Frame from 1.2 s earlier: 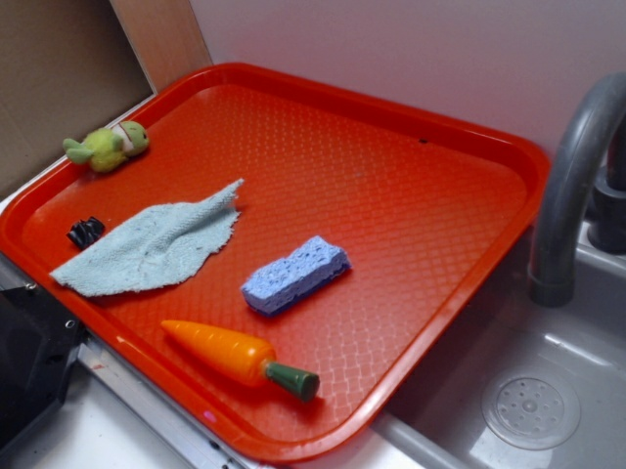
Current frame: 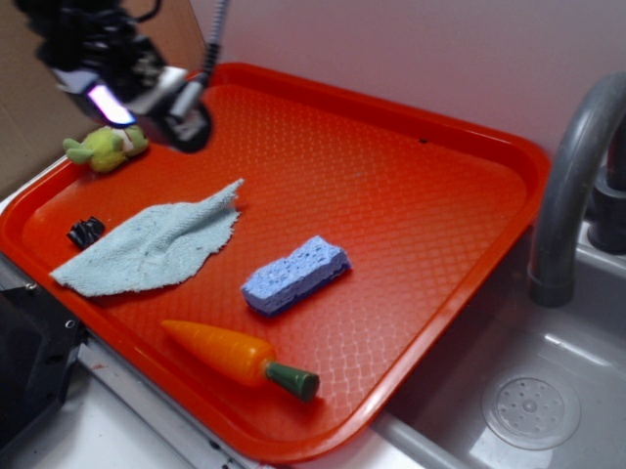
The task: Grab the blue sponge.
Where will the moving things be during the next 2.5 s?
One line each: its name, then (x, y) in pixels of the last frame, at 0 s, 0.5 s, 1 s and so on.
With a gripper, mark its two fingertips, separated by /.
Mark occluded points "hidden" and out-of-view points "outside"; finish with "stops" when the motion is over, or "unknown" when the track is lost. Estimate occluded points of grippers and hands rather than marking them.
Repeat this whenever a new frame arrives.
blue sponge: (295, 276) (295, 276) (295, 276) (294, 268) (257, 212) (180, 64)
robot's right gripper: (146, 108)/(202, 118) (246, 173)/(307, 195) (257, 231)/(313, 263) (272, 264)/(322, 299) (250, 235)/(281, 260) (170, 60)/(205, 70)

